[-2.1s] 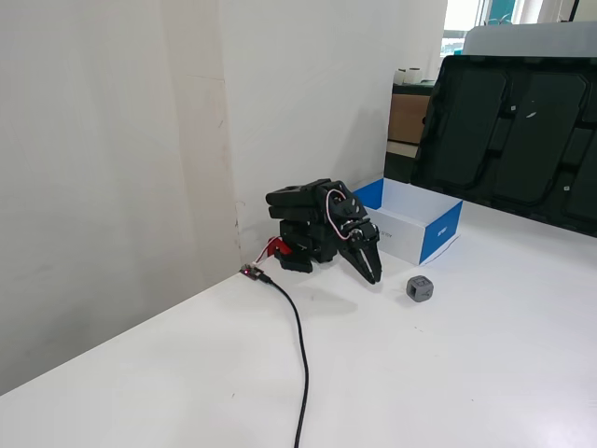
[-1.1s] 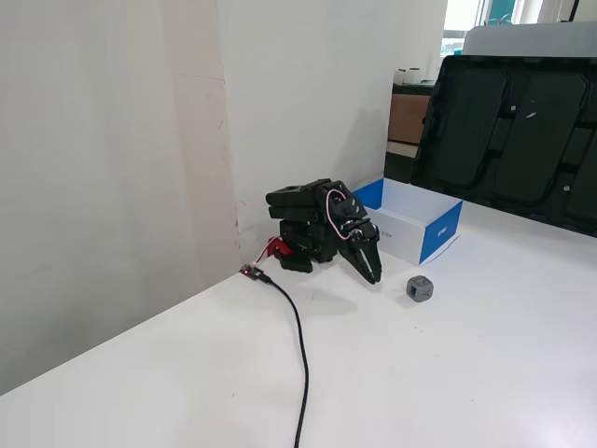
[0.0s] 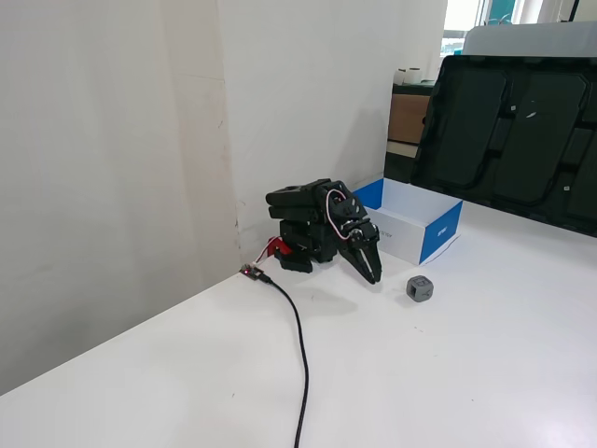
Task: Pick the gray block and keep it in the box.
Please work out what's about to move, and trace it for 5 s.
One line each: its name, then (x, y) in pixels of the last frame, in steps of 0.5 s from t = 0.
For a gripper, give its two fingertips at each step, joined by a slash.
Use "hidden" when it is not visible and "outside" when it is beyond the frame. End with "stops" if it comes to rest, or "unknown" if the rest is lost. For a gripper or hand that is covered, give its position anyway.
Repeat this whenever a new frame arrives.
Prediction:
gripper: (377, 283)/(377, 283) (377, 283)/(377, 283) (384, 277)/(384, 277) (387, 276)/(387, 276) (392, 267)/(392, 267) (391, 259)/(391, 259) (402, 258)/(402, 258) (409, 265)/(409, 265) (415, 267)/(415, 267) (413, 271)/(414, 270) (408, 279)/(422, 275)

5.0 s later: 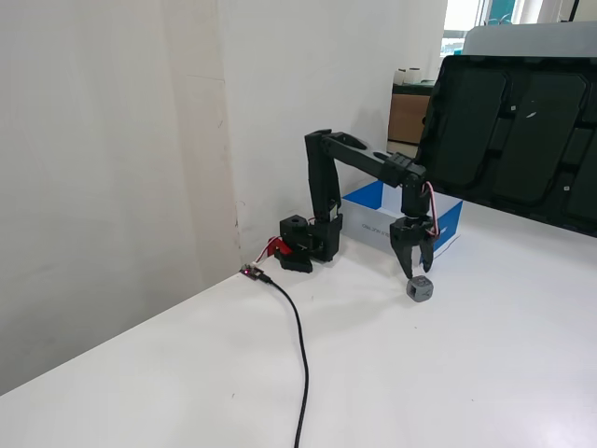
gray block: (420, 288) (420, 288) (420, 288) (420, 288) (425, 283) (437, 269) (451, 224) (430, 191) (413, 200) hidden hidden
gripper: (408, 279)/(422, 275) (409, 287)/(430, 280) (409, 298)/(431, 292) (410, 297)/(430, 291) (411, 299)/(421, 296) (424, 285)/(435, 282) (447, 233)/(459, 228) (428, 196)/(437, 190) (410, 196)/(419, 189) (416, 200)/(420, 197) (425, 222)/(425, 222)

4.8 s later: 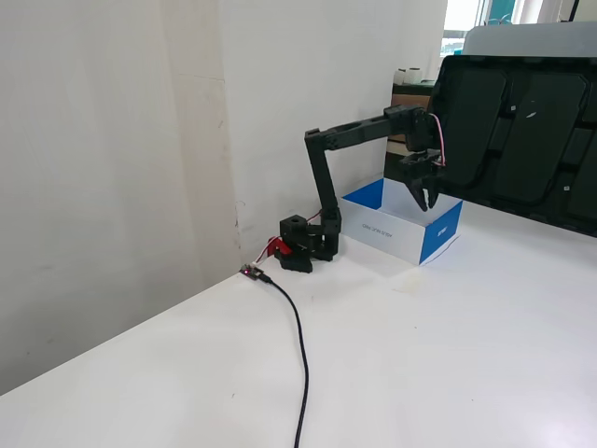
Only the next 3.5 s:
gripper: (424, 213)/(425, 212) (417, 243)/(417, 243) (392, 277)/(392, 277) (386, 292)/(386, 292) (384, 290)/(384, 290) (380, 284)/(380, 284) stops

